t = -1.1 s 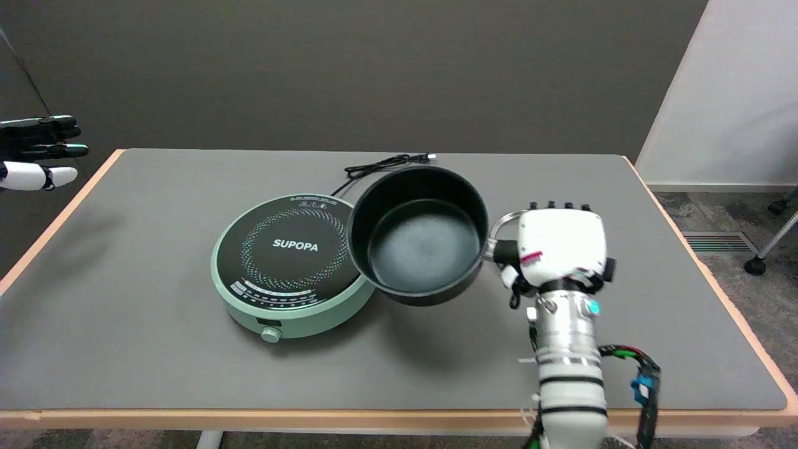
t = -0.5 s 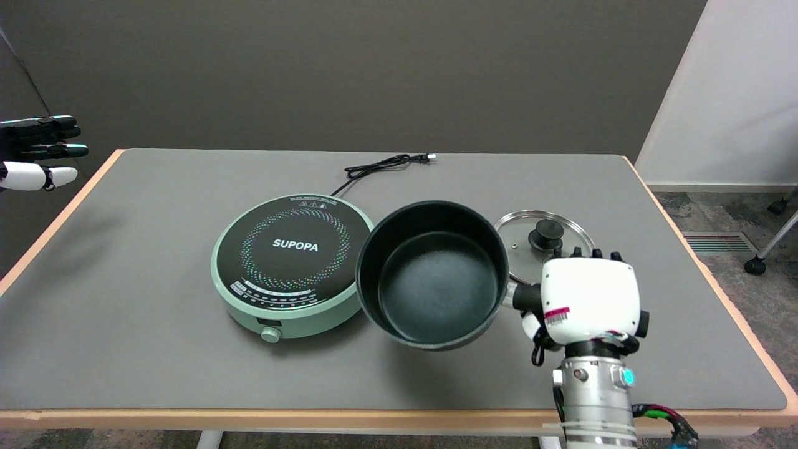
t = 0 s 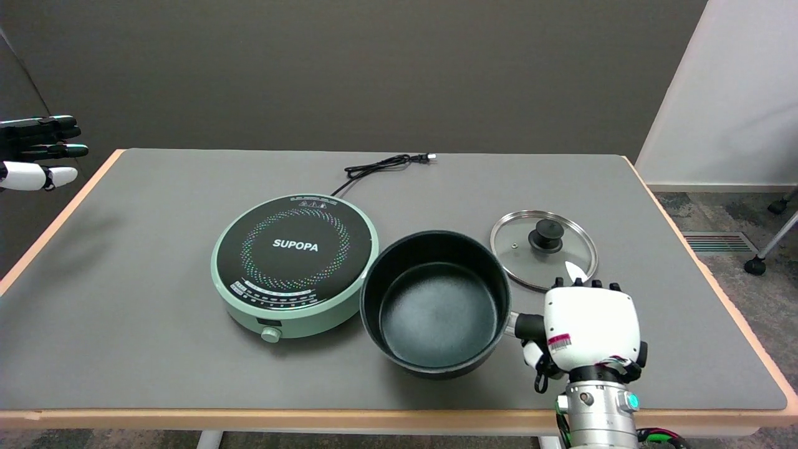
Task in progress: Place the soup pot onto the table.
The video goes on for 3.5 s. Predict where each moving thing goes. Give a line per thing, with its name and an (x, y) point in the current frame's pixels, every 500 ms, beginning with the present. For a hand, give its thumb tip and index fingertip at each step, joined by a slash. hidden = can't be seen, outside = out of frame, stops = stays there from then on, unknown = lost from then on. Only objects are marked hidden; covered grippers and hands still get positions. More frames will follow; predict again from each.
black soup pot with handle: (443, 306) (446, 317) (448, 321) (446, 322) (444, 322) stops
right robot hand: (539, 335)/(552, 318) (540, 348)/(554, 329) (539, 350)/(552, 333) (534, 354)/(547, 332) (523, 376)/(540, 309) (509, 395)/(545, 266) (471, 351)/(542, 200) (441, 272)/(557, 136)

